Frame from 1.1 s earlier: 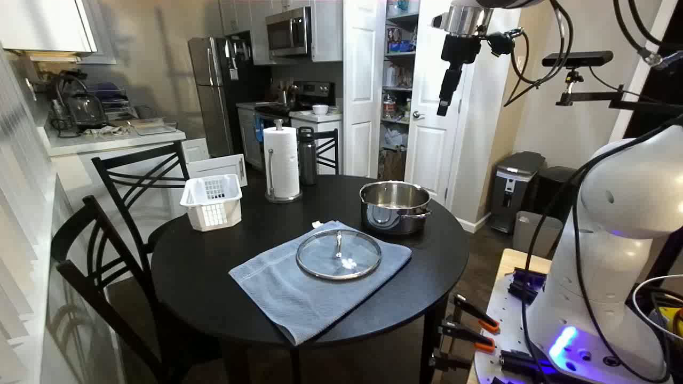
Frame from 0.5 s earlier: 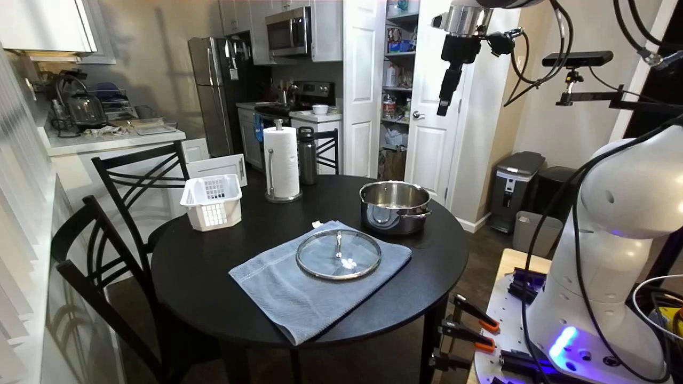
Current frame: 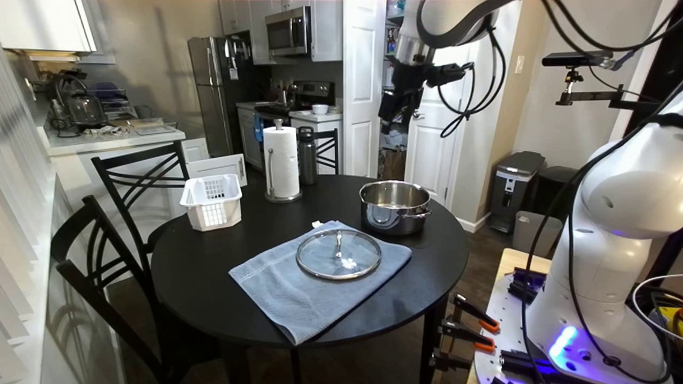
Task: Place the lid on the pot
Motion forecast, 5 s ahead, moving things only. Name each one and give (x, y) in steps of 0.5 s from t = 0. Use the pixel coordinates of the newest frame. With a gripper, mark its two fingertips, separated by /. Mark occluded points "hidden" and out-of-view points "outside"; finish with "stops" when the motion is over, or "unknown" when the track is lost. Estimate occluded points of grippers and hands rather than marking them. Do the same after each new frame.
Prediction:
gripper: (404, 126)/(386, 134) (387, 159)/(363, 164) (360, 172)/(332, 175) (360, 171)/(332, 175) (356, 192)/(326, 193) (352, 221)/(322, 217) (357, 236)/(328, 232) (355, 238)/(326, 234) (347, 240)/(330, 237) (341, 239)/(336, 238) (340, 238)/(334, 237)

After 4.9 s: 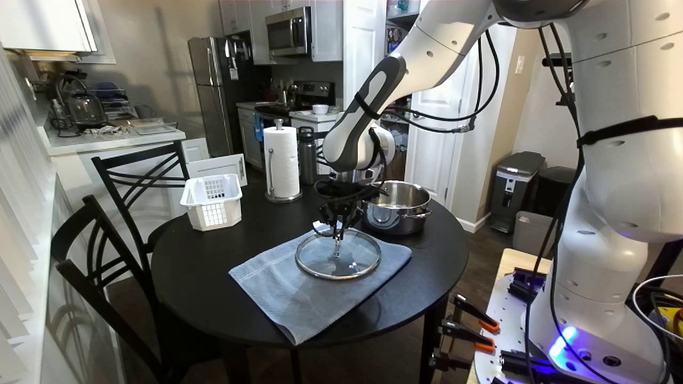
glass lid with metal rim: (338, 254) (342, 239) (352, 212) (375, 190) (388, 179) (387, 184) (387, 190) (389, 191) (390, 193) stops
gripper: (341, 239)/(335, 238) (339, 229)/(333, 228) (357, 197)/(351, 196) (383, 167)/(377, 165) (393, 165)/(389, 163) (387, 173)/(383, 171) (388, 178)/(384, 177) (393, 179)/(388, 179) (392, 181)/(387, 181) (397, 182)/(392, 182) (399, 184)/(394, 184)

